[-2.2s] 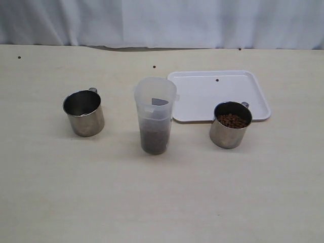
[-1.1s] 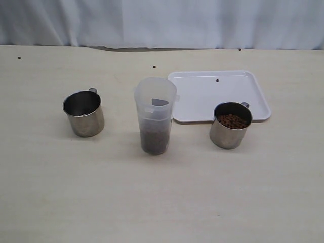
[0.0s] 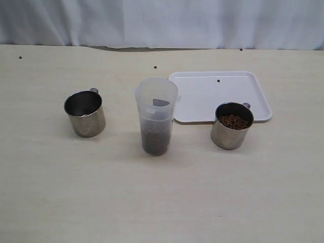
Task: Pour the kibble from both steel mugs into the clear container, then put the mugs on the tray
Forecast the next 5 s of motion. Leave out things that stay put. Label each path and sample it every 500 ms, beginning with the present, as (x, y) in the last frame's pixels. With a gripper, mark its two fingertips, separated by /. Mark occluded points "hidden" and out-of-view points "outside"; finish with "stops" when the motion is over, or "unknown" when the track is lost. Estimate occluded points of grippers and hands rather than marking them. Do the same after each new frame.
steel mug: (232, 126) (232, 126) (232, 126) (232, 126) (232, 126) (232, 126) (232, 126) (231, 125) (229, 125) (226, 125) (225, 125)
robot's right gripper: outside outside (273, 145)/(276, 145) (245, 153)/(247, 152) (225, 154)/(245, 146) (220, 146)/(244, 137) (218, 145)/(243, 136) (216, 143)/(240, 135) (212, 141)/(235, 133) (210, 136)/(232, 124) (202, 136)/(222, 120)

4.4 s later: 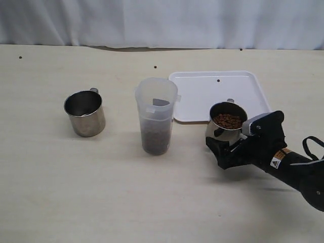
steel mug: (226, 125) (225, 125) (224, 125) (224, 124) (223, 124) (223, 123) (222, 123) (234, 98) (247, 74) (260, 50) (223, 42)
robot's right gripper: (210, 138)/(233, 127) (202, 135)/(223, 121) (202, 133)/(223, 119) (202, 129)/(223, 115) (202, 129)/(223, 115) (201, 129)/(222, 115) (203, 128)/(222, 116) (203, 127)/(222, 115) (209, 107)/(230, 95) (237, 65)/(263, 47) (198, 62)/(219, 35)

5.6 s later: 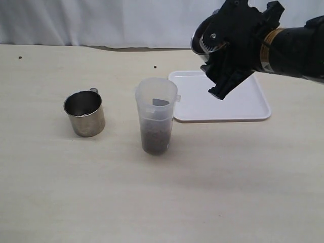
steel mug: (220, 41) (210, 46) (201, 51) (195, 54) (192, 54) (191, 50) (190, 46) (189, 49) (187, 45) (185, 43) (182, 43)
robot's right gripper: (206, 63)/(224, 34) (189, 72)/(198, 39) (190, 77)/(196, 45) (190, 77)/(193, 44) (189, 76)/(190, 43) (188, 74)/(190, 41) (187, 68)/(187, 34) (188, 69)/(184, 36) (187, 64)/(183, 30) (188, 62)/(181, 29) (186, 60)/(178, 28)

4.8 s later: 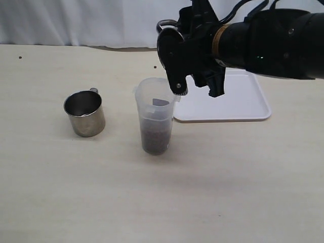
steel mug: (183, 43) (181, 43) (178, 42) (174, 41) (172, 40) (171, 39) (171, 39) (170, 39) stops
robot's right gripper: (186, 61)/(179, 29) (186, 59)/(177, 27) (183, 57)/(173, 26) (179, 56)/(168, 25) (180, 55)/(166, 24) (180, 53)/(165, 24) (180, 52)/(164, 23) (181, 50)/(163, 23) stops

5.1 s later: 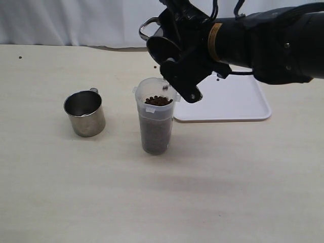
steel mug: (169, 37) (169, 37) (169, 36) (171, 35) (167, 36) (164, 38) (157, 41) (158, 42) (160, 42) (161, 42) (158, 42)
robot's right gripper: (181, 47)/(161, 23) (182, 45)/(160, 22) (183, 43)/(161, 22) (187, 42)/(164, 20) (181, 46)/(160, 22) (178, 47)/(157, 23) (168, 50)/(145, 26) (171, 47)/(145, 28) (172, 46)/(145, 29) (172, 45)/(145, 30) (171, 44)/(143, 32)

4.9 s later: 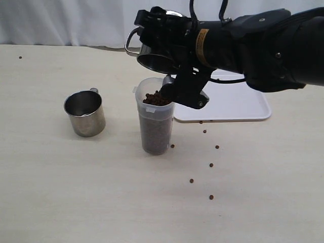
steel mug: (160, 42) (152, 42) (151, 39) (155, 36) (157, 35) (159, 35) (162, 32) (156, 36) (147, 40) (205, 20) (246, 32)
robot's right gripper: (171, 45)/(143, 32) (168, 45)/(139, 34) (161, 39)/(130, 29) (167, 33)/(135, 28) (167, 33)/(135, 29) (167, 34)/(136, 28) (173, 29)/(141, 25) (166, 32)/(134, 30) (158, 35)/(125, 35) (192, 26)/outside (254, 53)/(279, 41)

